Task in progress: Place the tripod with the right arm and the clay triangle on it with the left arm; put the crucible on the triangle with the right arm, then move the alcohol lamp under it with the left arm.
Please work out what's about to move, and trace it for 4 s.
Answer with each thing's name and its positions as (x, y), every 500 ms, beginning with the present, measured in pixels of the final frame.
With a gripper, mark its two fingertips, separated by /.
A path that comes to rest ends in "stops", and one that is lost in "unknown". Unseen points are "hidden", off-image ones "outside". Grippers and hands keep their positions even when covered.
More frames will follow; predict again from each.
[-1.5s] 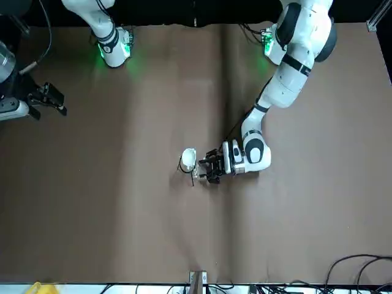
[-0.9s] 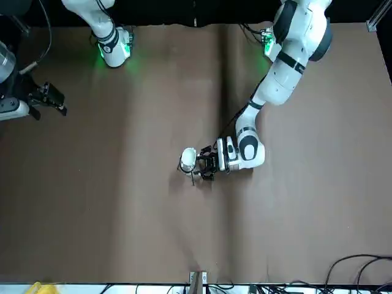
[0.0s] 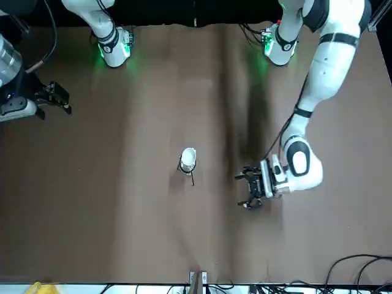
left gripper: (69, 114)/(71, 110) (86, 116)/(88, 113) (104, 122)/(105, 118) (116, 125)/(117, 122) (132, 129)/(133, 126) (156, 139)/(157, 135) (169, 148)/(170, 145) (142, 143)/(144, 139) (91, 128)/(92, 124)
right gripper: (235, 178)/(238, 204) (257, 174)/(261, 204) (276, 163)/(288, 190) (295, 137)/(301, 140) (313, 111)/(316, 108) (316, 112)/(319, 110) (317, 114)/(320, 111) (320, 114)/(323, 111) (325, 114)/(328, 111)

